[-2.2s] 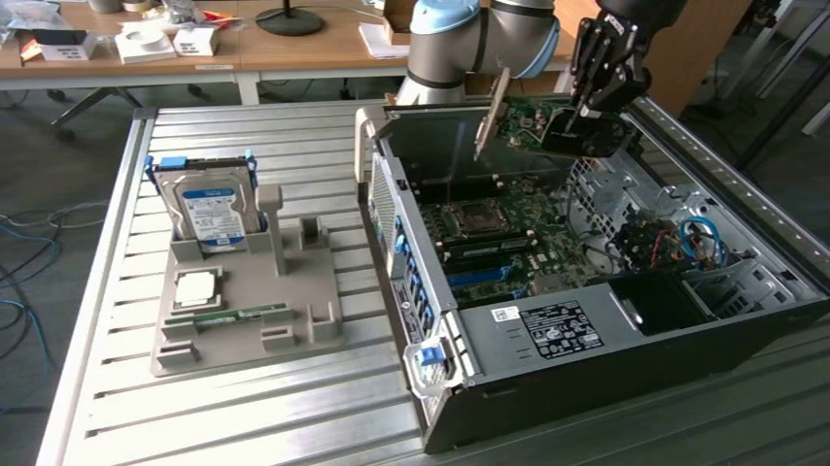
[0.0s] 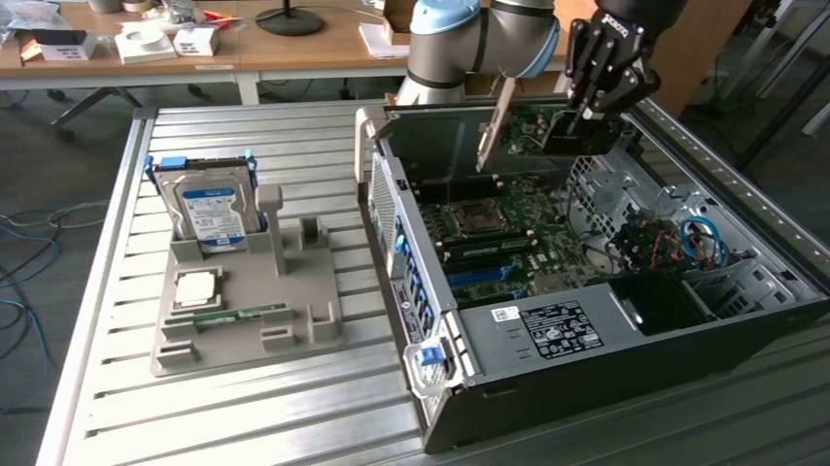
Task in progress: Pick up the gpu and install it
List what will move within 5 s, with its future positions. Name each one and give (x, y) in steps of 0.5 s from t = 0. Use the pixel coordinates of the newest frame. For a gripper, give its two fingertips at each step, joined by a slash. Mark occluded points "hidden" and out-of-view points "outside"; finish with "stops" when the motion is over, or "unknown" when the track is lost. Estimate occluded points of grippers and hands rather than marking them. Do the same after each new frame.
graphics card: (552, 131) (552, 133) (551, 136) (550, 138) (548, 140) (547, 142) stops

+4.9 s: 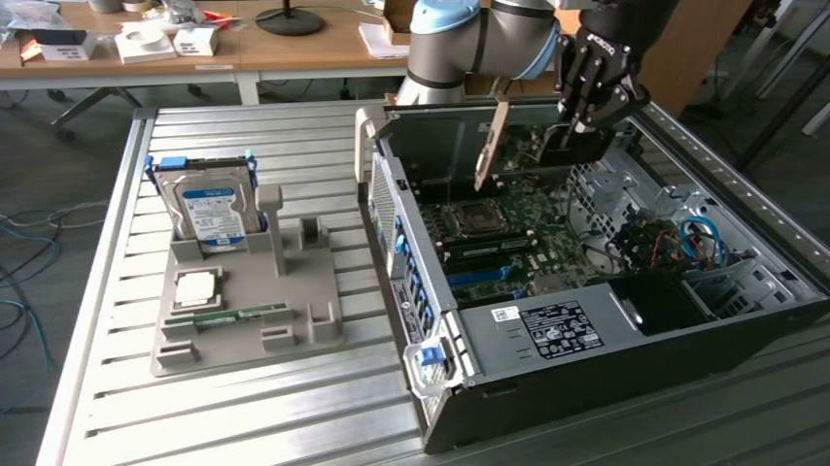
graphics card: (545, 146) (543, 152) (541, 156) (539, 158) (539, 158) (538, 160) (537, 163) (536, 165) (535, 168) (534, 171) (532, 174)
gripper: (561, 135)/(568, 144) (559, 140)/(566, 149) (557, 144)/(564, 153) (557, 146)/(564, 155) (557, 146)/(563, 155) (555, 150)/(562, 158) (555, 151)/(561, 160) (554, 154)/(560, 162) (553, 155)/(560, 164) (551, 159)/(558, 168) (550, 163)/(556, 172)

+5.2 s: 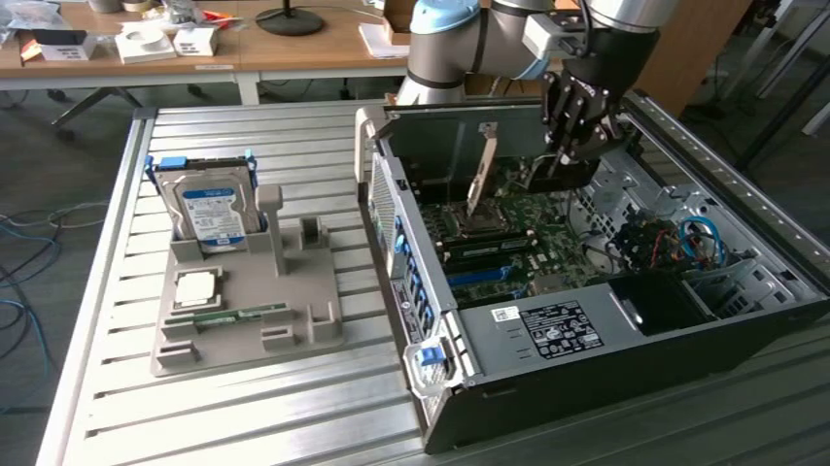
graphics card: (532, 175) (528, 179) (524, 183) (523, 186) (523, 188) (525, 192) (527, 195) (528, 197) (527, 199) stops
gripper: (549, 164)/(556, 173) (547, 169)/(553, 178) (542, 172)/(548, 181) (540, 174)/(547, 183) (541, 177)/(547, 186) (543, 181)/(549, 190) (545, 184)/(552, 194) (547, 187)/(554, 197) (547, 189)/(553, 198) stops

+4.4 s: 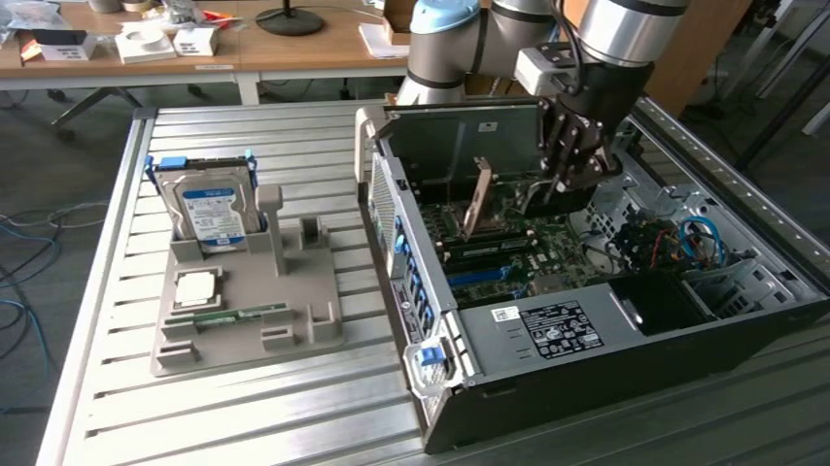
graphics card: (527, 201) (525, 203) (524, 206) (523, 209) (522, 212) (520, 213) (518, 214) stops
gripper: (546, 189)/(552, 199) (544, 193)/(551, 202) (544, 193)/(550, 203) (543, 197)/(549, 206) (541, 201)/(547, 210) (539, 202)/(545, 211) (536, 203)/(542, 213) stops

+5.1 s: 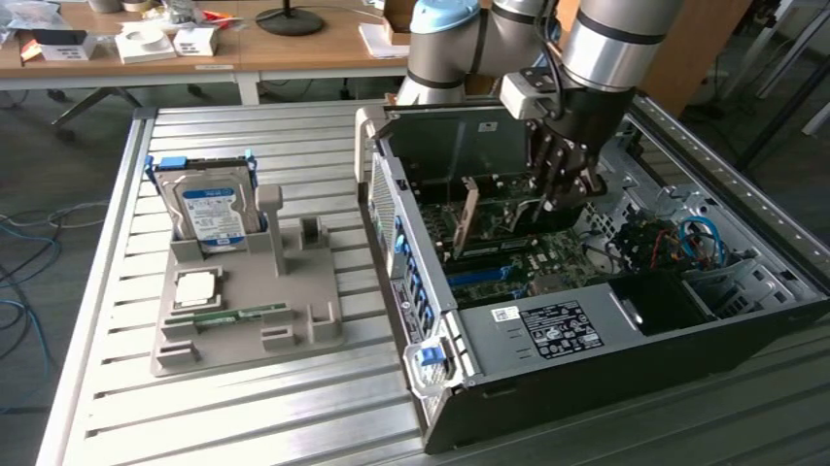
graphics card: (514, 219) (510, 221) (506, 223) (504, 225) (502, 226) stops
gripper: (535, 208)/(541, 218) (531, 209)/(537, 219) (527, 211)/(533, 220) (524, 214)/(530, 223) (523, 214)/(529, 224) stops

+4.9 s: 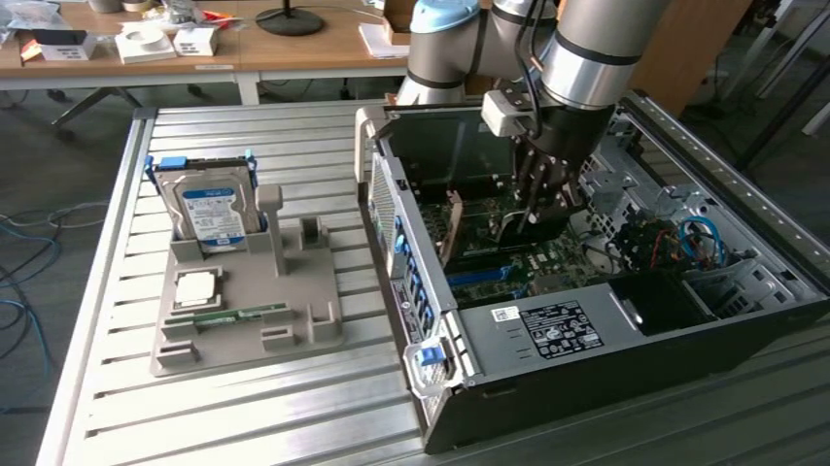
graphics card: (498, 230) (497, 230) (496, 230) (494, 230) (493, 232) (491, 233) (490, 235) (488, 236) stops
gripper: (520, 220)/(526, 230) (519, 220)/(525, 230) (518, 220)/(524, 230) (515, 221)/(521, 230) (514, 222)/(520, 231) (513, 224)/(518, 234) (511, 227)/(516, 236) (508, 228)/(514, 238) stops

